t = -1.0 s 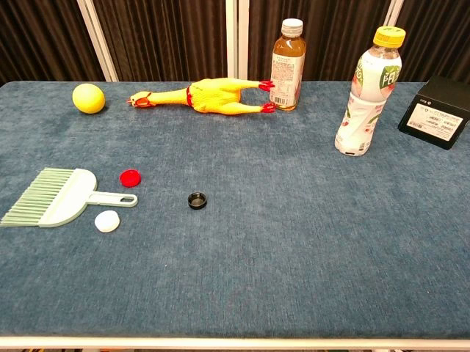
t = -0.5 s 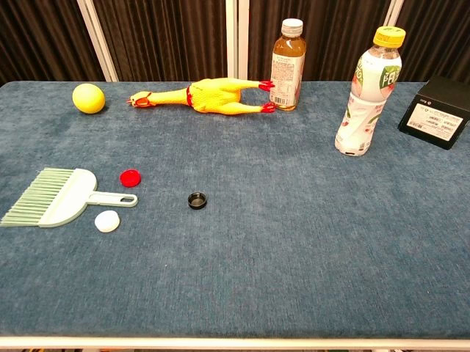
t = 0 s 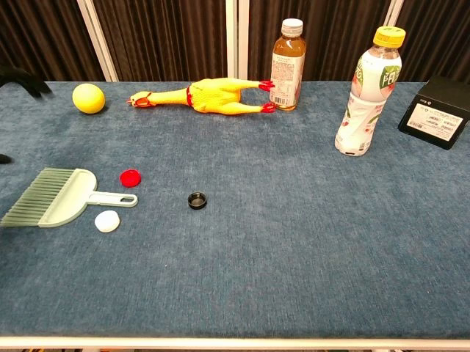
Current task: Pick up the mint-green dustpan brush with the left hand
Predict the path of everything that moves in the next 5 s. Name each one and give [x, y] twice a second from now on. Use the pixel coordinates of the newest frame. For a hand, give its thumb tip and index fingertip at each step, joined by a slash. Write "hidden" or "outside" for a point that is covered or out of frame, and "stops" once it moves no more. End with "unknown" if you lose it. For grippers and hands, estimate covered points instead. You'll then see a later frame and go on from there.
mint-green dustpan brush: [62, 197] [62, 197] [62, 197] [62, 197] [62, 197] [62, 193] [59, 170] [69, 138] [112, 151] [151, 170] [185, 187]
red bottle cap: [130, 177] [130, 177] [130, 177] [130, 177] [131, 177] [131, 177] [131, 177] [131, 177] [131, 177] [152, 182] [186, 197]
left five-fingered robot hand: [10, 160]/[50, 93] [89, 197]/[114, 158] [97, 205]/[117, 174] [100, 210]/[117, 184] [103, 209]/[117, 190] [101, 201]/[113, 183] [90, 155]/[94, 138] [91, 115]/[91, 99] [131, 130]/[134, 116] [178, 150]/[184, 134] [217, 169]/[225, 152]

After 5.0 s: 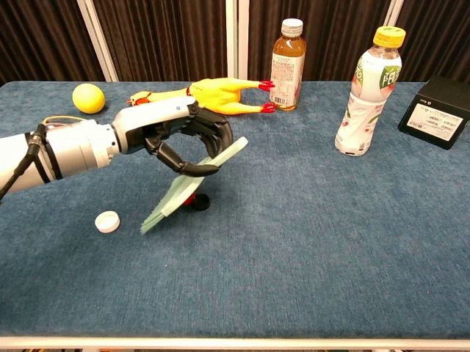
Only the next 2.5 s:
mint-green dustpan brush: [185, 187] [152, 174] [93, 187] [125, 190] [185, 185] [173, 159]
red bottle cap: [186, 197] [188, 197] [188, 197] [188, 197] hidden [195, 189]
white bottle cap: [107, 221] [107, 221] [107, 221] hidden hidden [194, 205]
black bottle cap: [201, 202] [205, 203] [205, 203] [205, 203] hidden [213, 201]
left five-fingered robot hand: [217, 169]/[225, 152] [179, 148]/[185, 133] [121, 156]/[121, 141] [155, 162]/[150, 147] [219, 158]/[214, 143] [202, 141]/[205, 119]

